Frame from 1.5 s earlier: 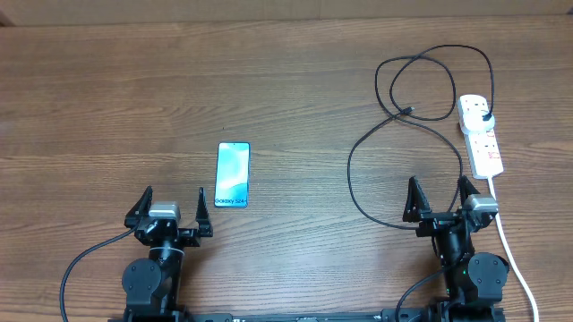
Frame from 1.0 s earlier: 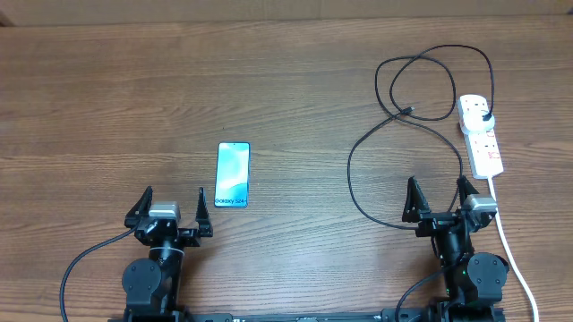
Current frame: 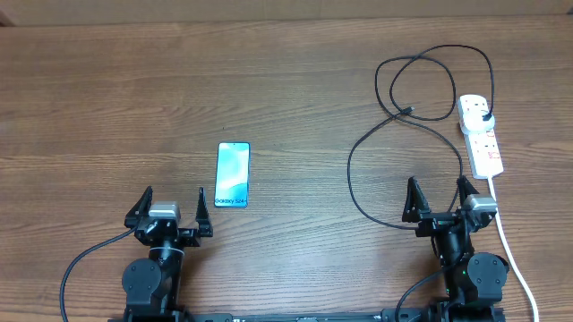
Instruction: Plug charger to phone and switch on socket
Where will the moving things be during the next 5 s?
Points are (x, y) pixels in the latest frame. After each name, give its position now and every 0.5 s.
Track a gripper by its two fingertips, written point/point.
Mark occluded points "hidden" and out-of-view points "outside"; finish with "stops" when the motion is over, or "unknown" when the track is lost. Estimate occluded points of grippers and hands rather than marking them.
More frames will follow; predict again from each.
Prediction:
robot's left gripper: (151, 189)/(200, 190) (151, 189)/(200, 190) (151, 189)/(200, 190) (151, 189)/(200, 190) (166, 186)/(214, 194) (163, 184)/(213, 194) (168, 158)/(217, 163) (179, 157)/(226, 157) (200, 169)/(243, 165) (200, 178)/(241, 174) (206, 164)/(247, 165)

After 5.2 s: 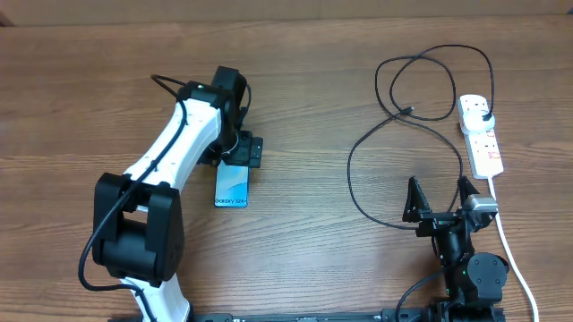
robot's left gripper: (211, 161)/(252, 164) (212, 168)/(253, 168) (212, 164)/(252, 164) (210, 164)/(250, 163) (210, 167)/(251, 165) (211, 165)/(251, 164) (211, 174)/(250, 175) (211, 172)/(251, 173) (212, 173)/(251, 174) (213, 173)/(250, 174) (216, 173)/(247, 174)

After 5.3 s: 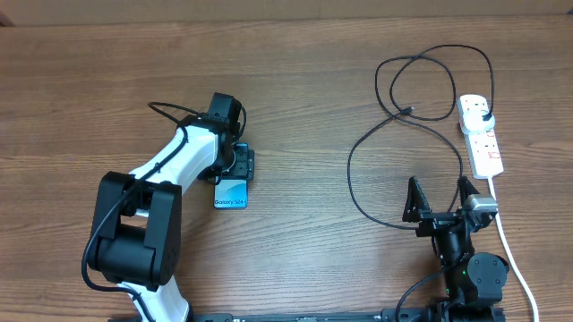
Galaxy phone with blue screen: (232, 175) (239, 186) (267, 189) (289, 184) (301, 176) (306, 166) (297, 158) (290, 153) stops
robot's left gripper: (217, 174)/(248, 175) (226, 186)/(255, 185) (256, 189)/(281, 183) (282, 188)/(301, 177) (298, 181)/(310, 165) (303, 174)/(313, 152) (287, 161)/(292, 136) stops
robot's right gripper: (414, 179)/(460, 177) (414, 179)/(460, 177) (414, 179)/(460, 177) (414, 179)/(460, 177) (414, 179)/(460, 177) (414, 179)/(460, 177) (414, 179)/(460, 177) (414, 179)/(460, 177) (414, 179)/(460, 177) (410, 180)/(455, 177) (371, 211)/(385, 199)

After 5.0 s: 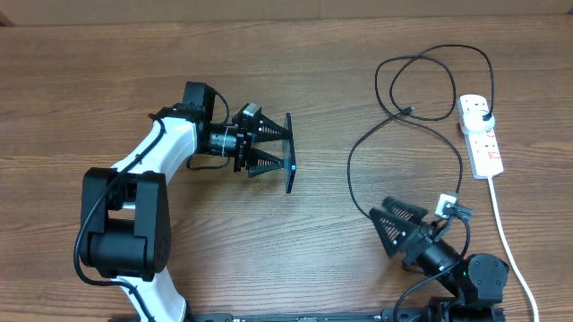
robot's right gripper: (371, 211)/(385, 199) (360, 232)/(370, 213) (369, 221)/(384, 210) (380, 195)/(408, 194) (338, 200)/(373, 193) (289, 203)/(332, 193) (272, 185)/(318, 178) (270, 178)/(306, 173) (278, 166)/(303, 164) (277, 168)/(295, 166) (278, 166)/(292, 164)

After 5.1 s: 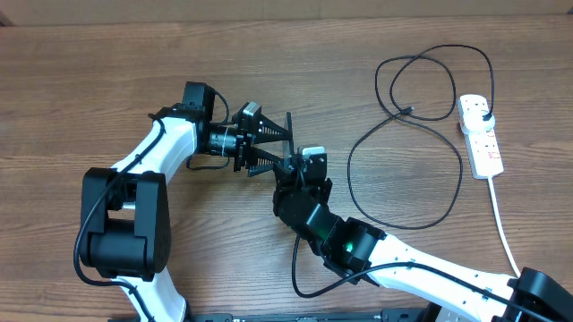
Galaxy phone with blue screen: (290, 152) (287, 150) (286, 150) (290, 153) (312, 154) (313, 159) (314, 164) (292, 166) (284, 175) (280, 184) (278, 176)
robot's left gripper: (286, 160)/(291, 136) (284, 159)/(289, 135) (283, 161)/(289, 132) (280, 159)/(284, 127) (268, 159)/(277, 136) (218, 182)/(241, 183) (202, 193)/(220, 197) (219, 199)/(210, 175) (252, 192)/(252, 160) (280, 181)/(282, 156) (280, 171)/(280, 168)
robot's right gripper: (280, 165)/(291, 164) (287, 163)/(292, 163) (289, 163)/(291, 163) (294, 168)/(295, 168) (322, 170)/(323, 170) (334, 174)/(334, 174) (320, 175)/(320, 175) (292, 175)/(292, 175) (283, 180)/(283, 180) (278, 190)/(278, 190) (278, 184)/(278, 185)

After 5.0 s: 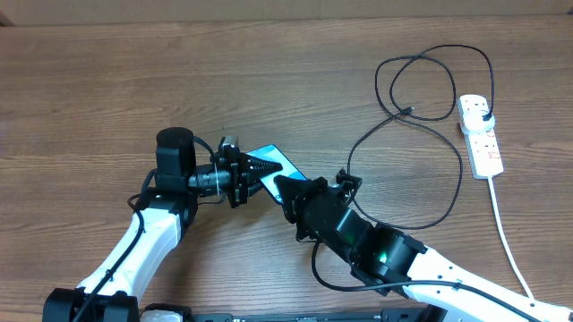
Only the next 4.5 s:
robot's left gripper: (280, 171)/(280, 168) (279, 167)/(279, 166) (266, 174)/(266, 173) (271, 177)/(271, 177) (272, 178)/(272, 178) (272, 179)/(273, 178) (272, 179)/(273, 178) (272, 179)/(273, 178) (272, 179)/(273, 178) (275, 175)/(275, 174)
robot's right gripper: (278, 184)/(278, 185) (279, 184)/(281, 194) (288, 178)/(306, 208) (352, 136)/(370, 165) (391, 109)/(401, 132) (382, 115)/(391, 134) (381, 112)/(389, 127) (381, 112)/(386, 121) (381, 117)/(382, 119) (368, 128)/(368, 128)

